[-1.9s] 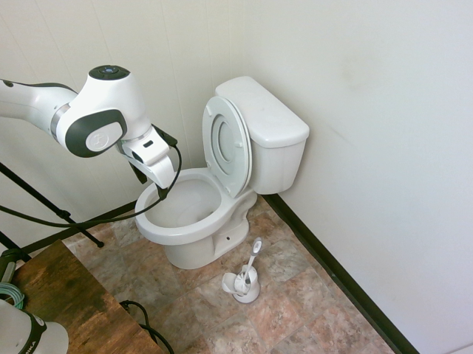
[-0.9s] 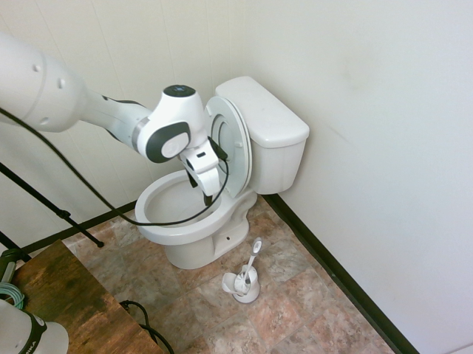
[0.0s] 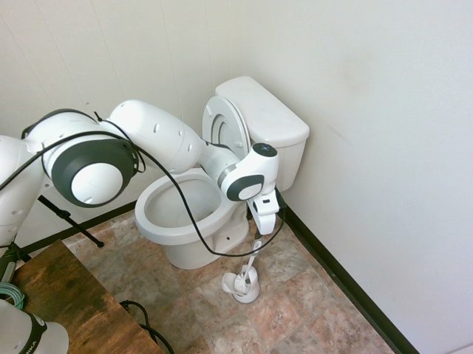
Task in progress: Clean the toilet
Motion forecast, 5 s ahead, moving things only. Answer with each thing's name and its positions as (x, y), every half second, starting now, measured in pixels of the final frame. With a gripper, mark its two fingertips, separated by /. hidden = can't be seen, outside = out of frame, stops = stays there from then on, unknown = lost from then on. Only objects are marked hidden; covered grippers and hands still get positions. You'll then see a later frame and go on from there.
white toilet brush: (247, 268) (247, 268) (247, 268) (247, 268) (247, 268) (247, 268) (247, 268) (246, 268) (238, 265) (230, 258) (218, 241)
robot gripper: (256, 239)/(249, 220) (256, 249)/(250, 230) (255, 254)/(249, 235) (256, 254)/(249, 235) (256, 254)/(250, 238) (256, 253)/(252, 242) (256, 248)/(253, 245) (254, 247)/(252, 243) (243, 244)/(240, 240) (231, 238)/(229, 234) (211, 216)/(208, 212)

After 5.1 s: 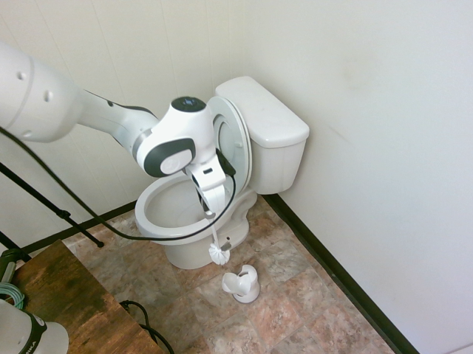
white toilet brush: (216, 238) (193, 202) (174, 179) (170, 173) (181, 182) (190, 187) (191, 187) (188, 189) (182, 194) (175, 201) (174, 207)
robot gripper: (208, 212)/(205, 209) (178, 171)/(175, 167) (158, 150)/(155, 147) (152, 144)/(150, 141) (165, 155)/(163, 152) (174, 162)/(173, 159) (175, 161)/(173, 158) (170, 161)/(168, 159) (162, 166)/(160, 163) (157, 176)/(155, 173) (158, 185)/(157, 182)

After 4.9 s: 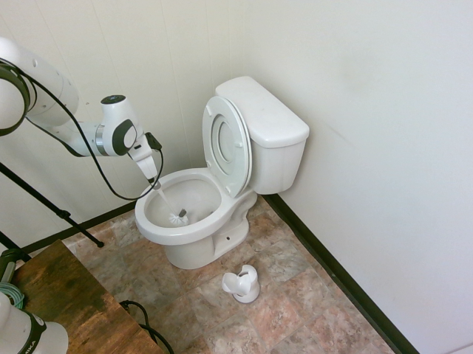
white toilet brush: (170, 206) (185, 210) (197, 203) (198, 191) (193, 187) (183, 179) (178, 164) (194, 174) (219, 196) (235, 221) (236, 233)
robot gripper: (153, 183)/(152, 180) (172, 189)/(171, 185) (188, 180)/(187, 177) (188, 166)/(187, 163) (183, 160)/(182, 157) (173, 149)/(171, 146) (163, 130)/(162, 127) (181, 139)/(180, 136) (210, 162)/(209, 159) (229, 192)/(228, 188) (230, 208)/(228, 204)

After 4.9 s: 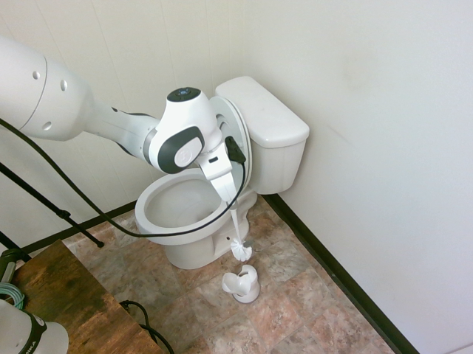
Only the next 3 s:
white toilet brush: (236, 229) (230, 254) (233, 260) (236, 265) (239, 271) stops
robot gripper: (231, 204)/(229, 200) (225, 233)/(224, 229) (229, 241)/(228, 237) (234, 248)/(233, 243) (239, 254)/(238, 250) (241, 255)/(239, 251) (245, 254)/(242, 248)

